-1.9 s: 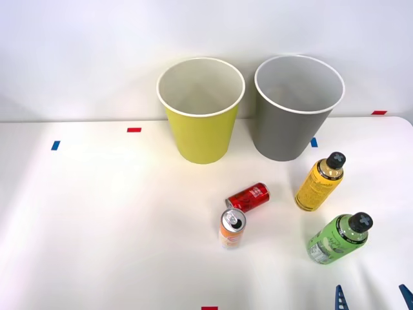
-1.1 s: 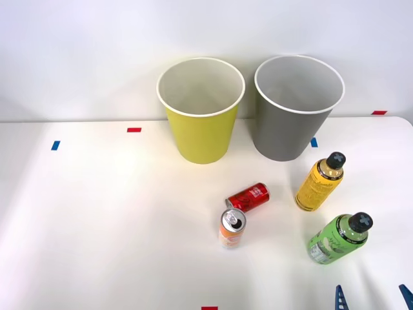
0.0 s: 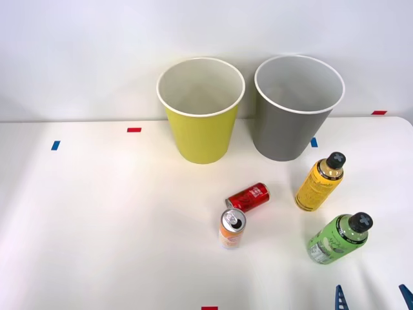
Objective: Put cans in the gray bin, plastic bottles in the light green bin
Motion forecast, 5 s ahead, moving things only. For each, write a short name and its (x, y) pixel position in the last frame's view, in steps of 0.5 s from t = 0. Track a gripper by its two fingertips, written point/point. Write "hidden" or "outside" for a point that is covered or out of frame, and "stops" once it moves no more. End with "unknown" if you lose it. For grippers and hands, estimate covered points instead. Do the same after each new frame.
green plastic bottle: (338, 239) (338, 239) (338, 239) (338, 239) (338, 239) (338, 239) (338, 239) (338, 239) (340, 237) (343, 239) (346, 226)
robot's right gripper: (342, 289)/(400, 289) (342, 289)/(400, 289) (342, 289)/(400, 289) (343, 282)/(399, 284) (347, 283)/(402, 286) (333, 257)/(384, 258) (320, 225)/(367, 226) (317, 215)/(362, 215) (334, 217)/(345, 217) (338, 219)/(347, 219) (339, 208)/(349, 208)

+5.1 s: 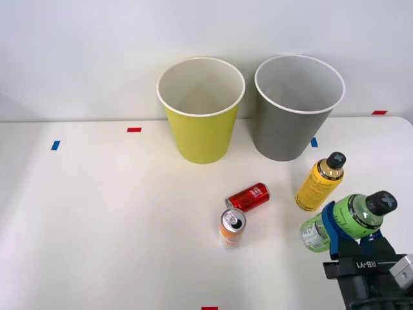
green plastic bottle: (347, 221) (316, 162) (286, 102) (256, 47) (231, 42) (205, 37) (200, 65) (206, 111) (209, 125) (210, 121) (206, 116)
robot's right gripper: (338, 200)/(348, 199) (322, 142)/(333, 142) (280, 76)/(290, 74) (251, 26)/(260, 26) (212, 11)/(220, 10) (189, 11)/(198, 9) (176, 17)/(202, 12) (165, 13)/(210, 5) (176, 16)/(223, 8) (240, 55)/(286, 53) (313, 115)/(362, 114)

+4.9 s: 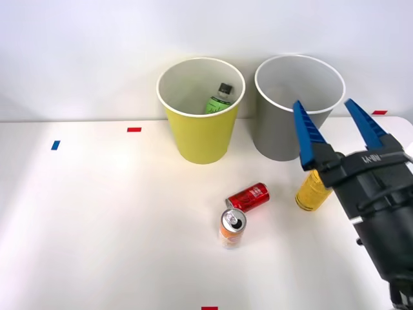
green plastic bottle: (209, 116) (199, 116) stops
robot's right gripper: (293, 99)/(340, 97) (355, 154)/(406, 157) (366, 192)/outside (355, 217)/(402, 224) (342, 231)/(393, 230) (325, 243)/(376, 235) (323, 253)/(375, 246) (326, 264)/(377, 255) (323, 269)/(374, 264) stops

